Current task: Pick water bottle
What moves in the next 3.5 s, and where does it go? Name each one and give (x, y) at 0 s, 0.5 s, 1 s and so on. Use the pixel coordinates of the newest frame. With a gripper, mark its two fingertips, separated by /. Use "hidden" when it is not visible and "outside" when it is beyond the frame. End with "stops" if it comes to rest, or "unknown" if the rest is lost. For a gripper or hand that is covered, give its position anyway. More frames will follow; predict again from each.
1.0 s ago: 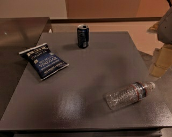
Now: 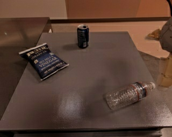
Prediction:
clear plastic water bottle: (130, 95) (130, 95) (130, 95) (130, 95) (130, 96) (130, 93) (133, 81) (134, 73)
robot gripper: (146, 38)/(161, 88) (138, 52)/(161, 103) (127, 66)/(152, 116) (123, 75)/(146, 119) (124, 83)/(138, 112) (126, 84)/(134, 102) (129, 72)/(136, 90) (132, 63)/(139, 81)

